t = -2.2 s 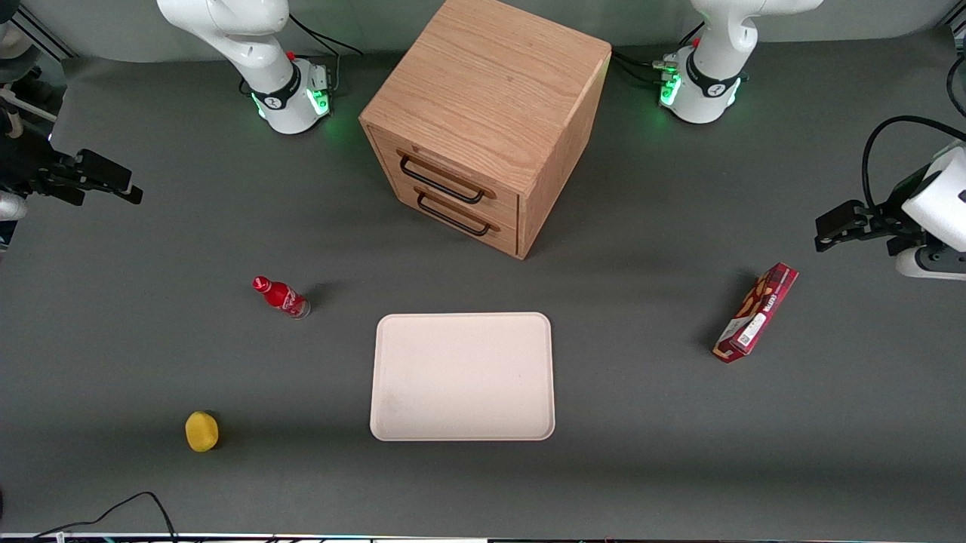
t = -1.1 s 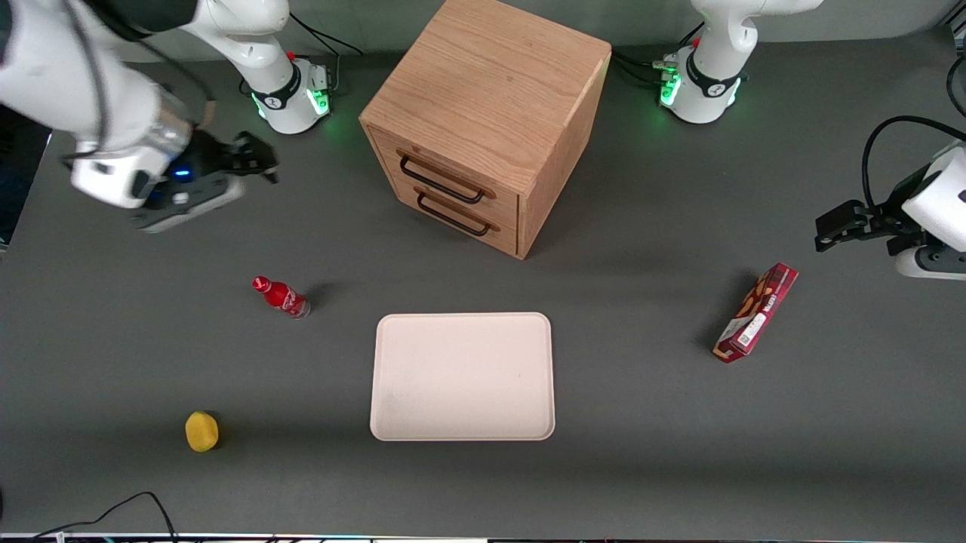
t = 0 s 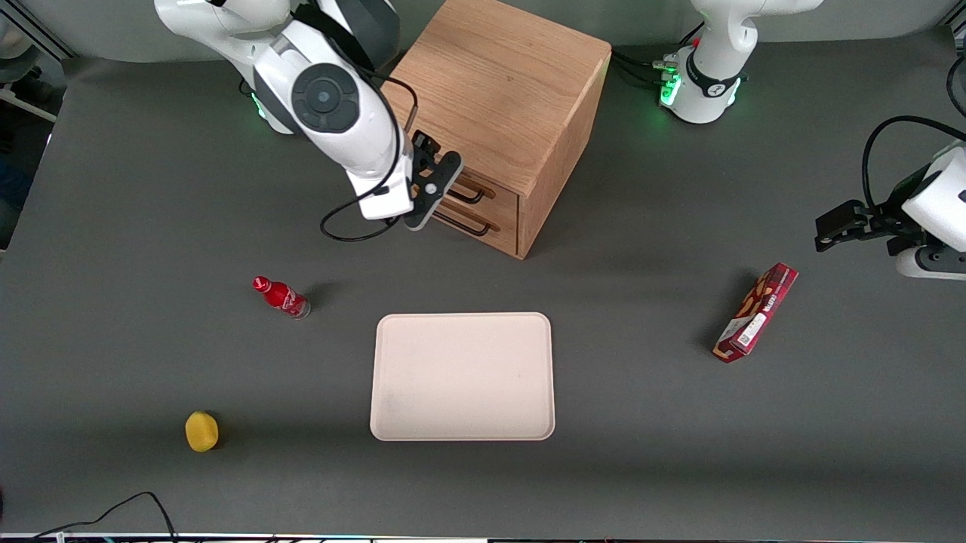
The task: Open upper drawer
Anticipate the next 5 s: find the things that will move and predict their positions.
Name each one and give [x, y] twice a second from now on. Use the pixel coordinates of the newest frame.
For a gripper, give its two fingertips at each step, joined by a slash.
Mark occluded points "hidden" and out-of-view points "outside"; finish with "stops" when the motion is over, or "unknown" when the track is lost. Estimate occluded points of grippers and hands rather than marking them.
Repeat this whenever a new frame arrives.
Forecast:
wooden drawer with black handle: [475, 133] [475, 133] [475, 133] [475, 133] [475, 133] [475, 133] [474, 134] [472, 139] [469, 144] [464, 151] [459, 160]
gripper: [403, 210]/[431, 169] [418, 219]/[444, 177] [420, 224]/[445, 183] [425, 221]/[449, 181] [426, 221]/[451, 181] [427, 224]/[451, 185] [428, 228]/[452, 190] [426, 233]/[451, 195] [415, 244]/[441, 207] [411, 249]/[437, 212] [403, 262]/[430, 225]

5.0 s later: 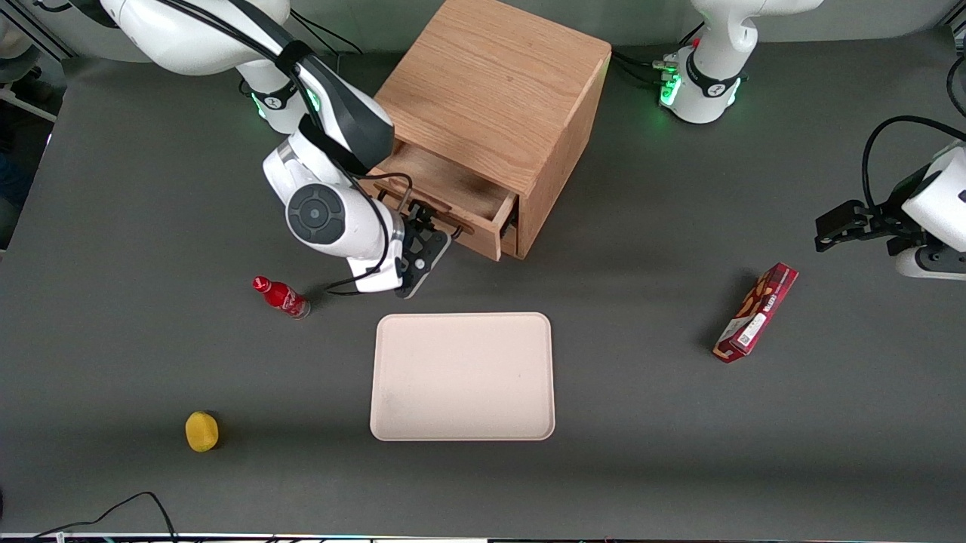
wooden drawer with black handle: [459, 160] [449, 174] [442, 187] [434, 200] [429, 207] [424, 214] [421, 220] stops
gripper: [402, 263]/[429, 226] [392, 281]/[419, 244] [381, 295]/[408, 257] [366, 306]/[394, 269] [361, 313]/[388, 276] [355, 322]/[383, 284] [351, 330]/[379, 292] [346, 332]/[375, 293] [343, 327]/[372, 287] [329, 318]/[360, 276] [245, 275]/[286, 231]

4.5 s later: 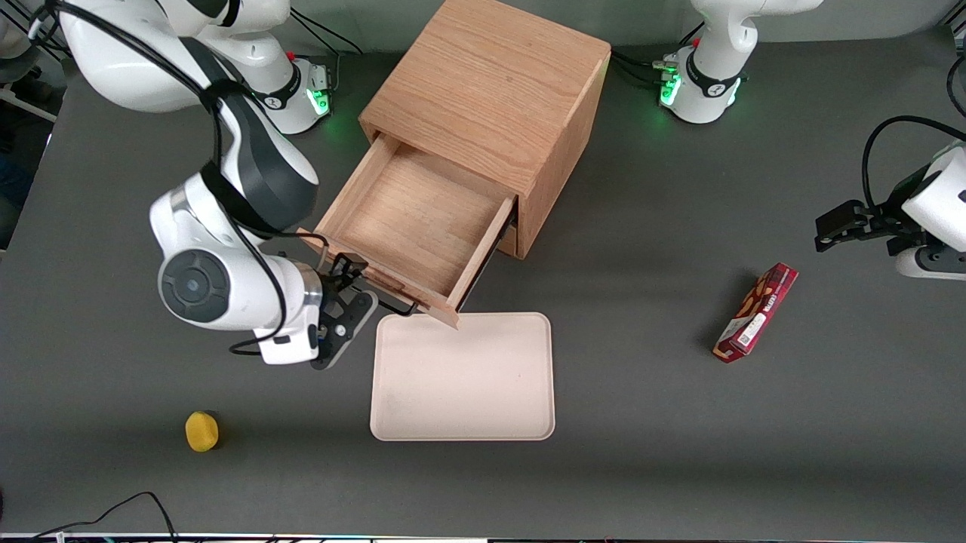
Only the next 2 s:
gripper: [331, 319]/[362, 277] [251, 277]/[292, 233] [152, 210]/[205, 177] [84, 157]/[148, 140] [88, 152]/[151, 141]

